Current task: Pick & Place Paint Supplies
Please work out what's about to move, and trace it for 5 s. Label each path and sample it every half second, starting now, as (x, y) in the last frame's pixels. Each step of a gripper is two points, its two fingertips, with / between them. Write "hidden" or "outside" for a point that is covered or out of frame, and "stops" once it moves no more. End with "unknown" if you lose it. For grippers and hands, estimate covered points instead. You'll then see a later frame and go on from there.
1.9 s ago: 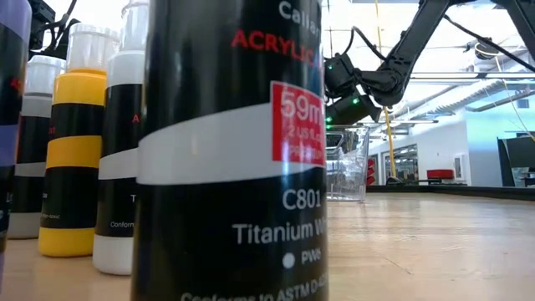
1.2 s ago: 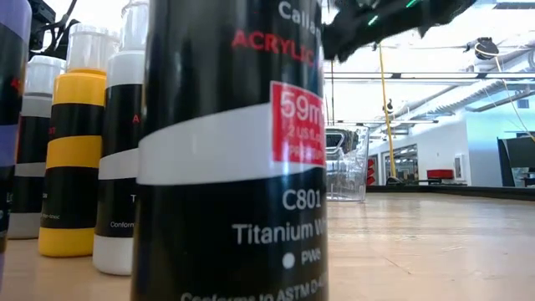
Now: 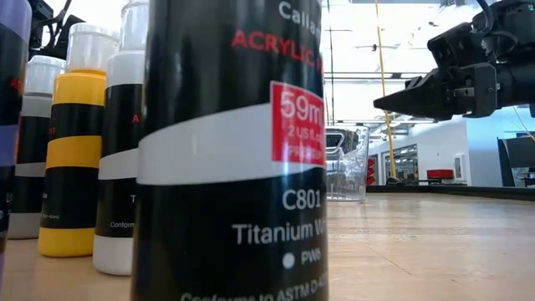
right gripper: (373, 103)/(405, 85) (308, 66)/(332, 61) (242, 29)/(259, 38) (215, 71)/(236, 77) (188, 113)/(213, 117) (192, 121)/(205, 124) (230, 38)/(238, 40) (252, 74)/(259, 76) (273, 111)/(279, 112) (292, 142)/(296, 143) (294, 150)/(299, 150)

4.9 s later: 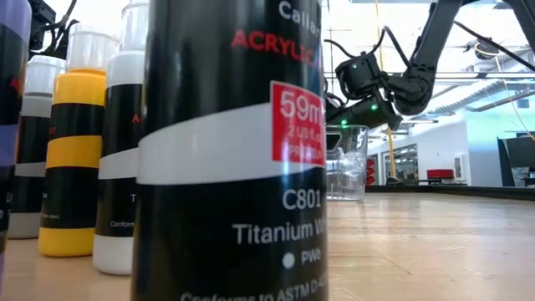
white paint bottle: (231, 142) (231, 142) (231, 142) (231, 142) (231, 142) (231, 142) (231, 142) (231, 142) (228, 139) (226, 136) (224, 125)
right gripper: (294, 150)/(298, 150) (293, 150)/(301, 150) (288, 94)/(297, 95) (307, 95)/(316, 88) (326, 97)/(336, 81) (341, 99)/(352, 75) outside outside outside outside (213, 0)/(242, 0)

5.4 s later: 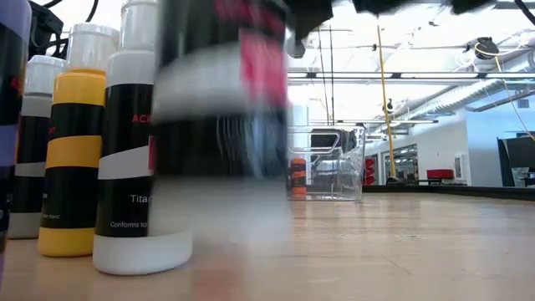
white paint bottle: (222, 88) (289, 29) (313, 95) (315, 145) (312, 163) (312, 169) (311, 173) stops
clear plastic bin: (310, 163) (310, 163) (310, 163) (310, 163) (310, 163) (314, 163) (320, 163) stops
right gripper: outside (299, 21)/(304, 21) (308, 72)/(313, 73) (309, 123)/(314, 124) (305, 142)/(310, 142) (301, 140)/(308, 140) (297, 128)/(306, 129) (304, 83)/(313, 77) (355, 68)/(374, 48) (354, 98)/(371, 75) (309, 81)/(325, 66)

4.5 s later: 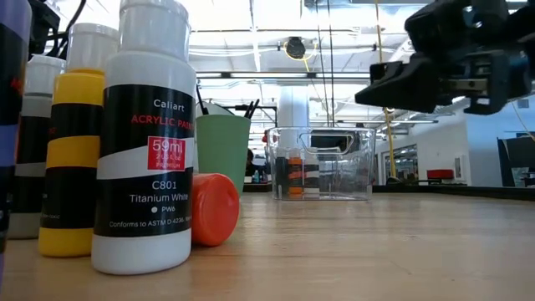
right gripper: (354, 98)/(371, 75) (309, 81)/(325, 66) (263, 64)/(279, 56) (230, 45)/(246, 42) (215, 25)/(235, 23) (199, 4)/(224, 4) (185, 0)/(237, 20) (171, 0)/(256, 44) (157, 0)/(257, 64) (141, 0)/(232, 78) (133, 29)/(183, 63)

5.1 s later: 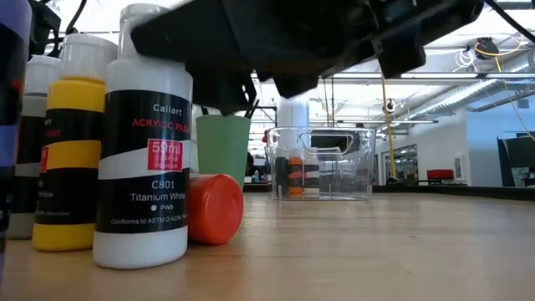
white paint bottle: (145, 141) (145, 140) (235, 74) (310, 40) (327, 137) (322, 149) (328, 153) (323, 172) (312, 185) stops
right gripper: (132, 36)/(171, 59) (128, 29)/(167, 57) (229, 13)/(251, 25) (311, 20)/(319, 20) (321, 118)/(326, 118) (315, 129)/(321, 129) (318, 139)/(324, 137) (313, 140)/(328, 137) (308, 129)/(320, 128) (298, 112)/(305, 116) (293, 146)/(303, 146)

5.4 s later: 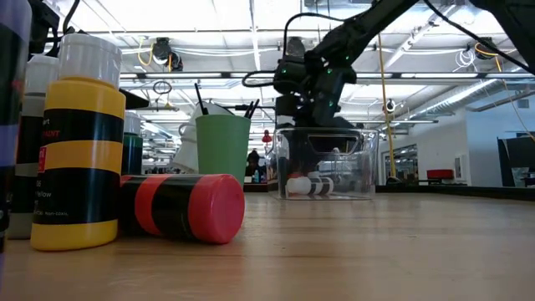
white paint bottle: (313, 174) (318, 175) (323, 175) (328, 178) (331, 186) stops
white paint bottle: (310, 186) (312, 186) (314, 186) (315, 180) (310, 153) (306, 132) (300, 145) (289, 164) (287, 170) stops
orange paint bottle: (295, 175) hidden hidden hidden (308, 176) stops
right gripper: (288, 173)/(301, 171) (288, 178)/(300, 177) (288, 182)/(299, 184) (288, 178)/(297, 182) (285, 141)/(292, 146) (288, 108)/(293, 110) (288, 119)/(293, 121) (279, 138)/(284, 140) (278, 139)/(286, 142) (292, 132)/(300, 134) (317, 123)/(323, 121)

